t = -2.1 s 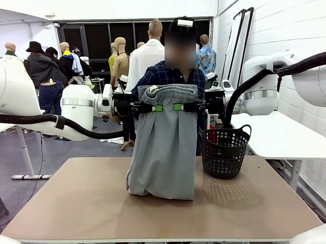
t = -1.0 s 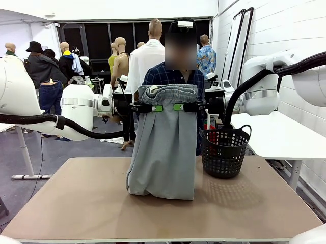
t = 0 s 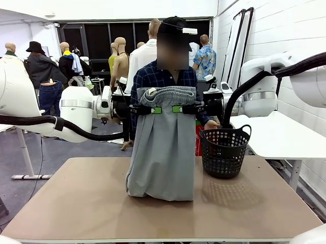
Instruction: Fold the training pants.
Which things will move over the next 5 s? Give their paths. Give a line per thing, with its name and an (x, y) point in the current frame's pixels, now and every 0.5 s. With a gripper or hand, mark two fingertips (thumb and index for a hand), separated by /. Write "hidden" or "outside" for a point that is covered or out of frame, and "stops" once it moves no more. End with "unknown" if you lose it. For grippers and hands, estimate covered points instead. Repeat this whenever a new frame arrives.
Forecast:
grey training pants: (163, 146) (162, 154) (160, 161) (160, 156) (160, 140) (162, 125) (162, 118) (160, 120) (159, 118) (160, 123) (159, 130)
black perforated basket: (224, 152) (223, 148) (221, 144) (231, 126) (241, 112) (252, 111) (256, 116) stops
hand on the right: (220, 126)/(217, 131) outside outside outside (229, 102)/(229, 110) (239, 101)/(237, 108) (242, 104)/(242, 111) outside outside outside outside
robot's left gripper: (161, 111)/(161, 110) (158, 122)/(158, 122) (155, 132)/(155, 132) (156, 123)/(156, 123) (159, 102)/(159, 102) (162, 84)/(161, 84) (161, 82)/(161, 82) (160, 83)/(160, 83) (160, 84)/(159, 84) (161, 90)/(161, 90) (159, 97)/(159, 98)
robot's right gripper: (173, 109)/(172, 110) (170, 120)/(170, 120) (168, 130)/(168, 130) (167, 120)/(167, 121) (164, 99)/(164, 99) (163, 79)/(163, 79) (164, 77)/(164, 78) (163, 79)/(163, 79) (161, 82)/(161, 82) (160, 88)/(160, 88) (160, 95)/(160, 95)

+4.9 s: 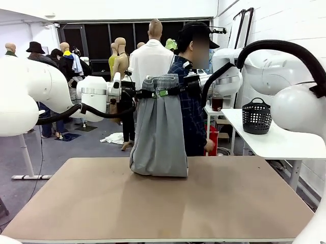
grey training pants: (159, 129) (158, 136) (157, 145) (157, 148) (157, 154) (156, 163) (156, 170) (155, 173) (155, 174) (154, 177) (154, 180)
robot's left gripper: (160, 96)/(160, 96) (156, 108)/(155, 108) (152, 120)/(152, 120) (152, 120)/(152, 121) (150, 133)/(150, 134) (149, 149)/(149, 150) (151, 152)/(151, 153) (151, 153)/(150, 154) (152, 154)/(152, 155) (148, 156)/(148, 157) (149, 160)/(148, 162)
robot's right gripper: (160, 94)/(160, 94) (160, 107)/(160, 106) (162, 120)/(162, 120) (162, 121)/(162, 120) (163, 132)/(163, 131) (163, 147)/(164, 146) (165, 151)/(165, 149) (163, 152)/(163, 151) (164, 152)/(163, 151) (160, 157)/(160, 156) (160, 162)/(160, 161)

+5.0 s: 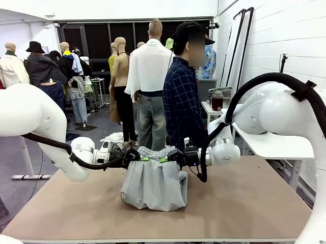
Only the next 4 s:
robot's left gripper: (149, 160)/(148, 162) (151, 164)/(151, 166) (153, 164)/(153, 165) (153, 167)/(153, 168) (153, 170)/(153, 172) (153, 172)/(153, 174) (152, 172)/(152, 175) (145, 166)/(142, 176) (130, 160)/(127, 176)
robot's right gripper: (160, 162)/(160, 161) (163, 164)/(162, 163) (165, 164)/(165, 162) (165, 167)/(164, 165) (164, 170)/(164, 168) (165, 172)/(165, 170) (167, 173)/(166, 170) (177, 174)/(174, 164) (191, 171)/(187, 159)

